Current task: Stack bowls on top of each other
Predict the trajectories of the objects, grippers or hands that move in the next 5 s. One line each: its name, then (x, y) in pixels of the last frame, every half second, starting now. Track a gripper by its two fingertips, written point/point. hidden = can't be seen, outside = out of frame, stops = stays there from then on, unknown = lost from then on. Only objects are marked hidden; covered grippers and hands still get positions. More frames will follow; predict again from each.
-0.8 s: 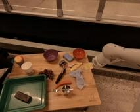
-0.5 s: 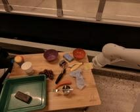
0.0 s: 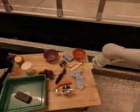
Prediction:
robot's right gripper: (86, 69)/(96, 64) (86, 69)/(96, 64) (86, 69)/(96, 64) (85, 67)/(95, 62) (76, 57)/(85, 52) (71, 52)/(81, 46) (73, 54)/(82, 48) (77, 59)/(87, 57) (79, 58)/(89, 57) (80, 56)/(89, 55) (81, 56)/(91, 56)

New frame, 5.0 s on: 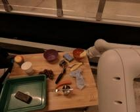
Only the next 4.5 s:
red bowl: (79, 54) (79, 54) (78, 54) (77, 54) (76, 57) (74, 55) (66, 51) (55, 50) (50, 50) (48, 49)
robot's right gripper: (81, 56)/(91, 56) (78, 54)/(87, 55) (76, 54)/(85, 55) (78, 56)/(84, 56) (82, 56)/(83, 56) (80, 55)/(81, 55) (72, 50)/(73, 50) (60, 48)/(61, 48) (53, 49)/(53, 49) (52, 47)/(58, 46)

